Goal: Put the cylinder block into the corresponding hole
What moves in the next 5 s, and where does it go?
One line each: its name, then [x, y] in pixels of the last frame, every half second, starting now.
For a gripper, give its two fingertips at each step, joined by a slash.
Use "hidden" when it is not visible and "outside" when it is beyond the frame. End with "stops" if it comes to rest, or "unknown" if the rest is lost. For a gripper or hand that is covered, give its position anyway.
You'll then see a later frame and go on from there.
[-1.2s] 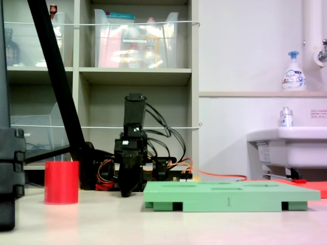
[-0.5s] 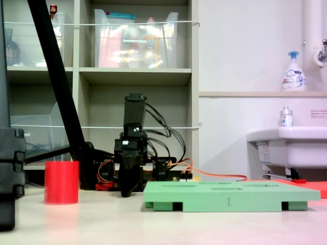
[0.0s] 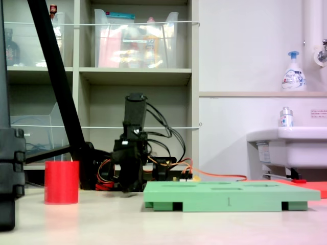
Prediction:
red cylinder block: [62, 182] [62, 182] [62, 182] [62, 182] [60, 182] [69, 170] [109, 144] [159, 140] [174, 163] [180, 171] [179, 177]
black robot gripper: [123, 191]/[130, 191] [95, 184]/[111, 183] [68, 177]/[92, 176] [40, 169]/[73, 168] [39, 170]/[69, 171] [48, 160]/[79, 160] [89, 134]/[124, 135] [140, 129]/[180, 132] [156, 149]/[196, 155] [165, 150]/[197, 156] [167, 141]/[185, 143]

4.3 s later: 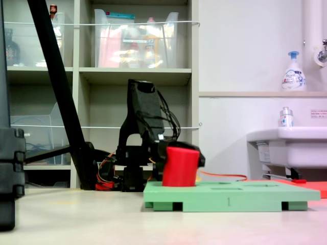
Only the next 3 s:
red cylinder block: [180, 169] [180, 174] [179, 180] stops
black robot gripper: [163, 154]/[202, 161] [166, 145]/[190, 148] [169, 135]/[178, 134] [138, 150]/[141, 149] [127, 196]/[128, 197] stops

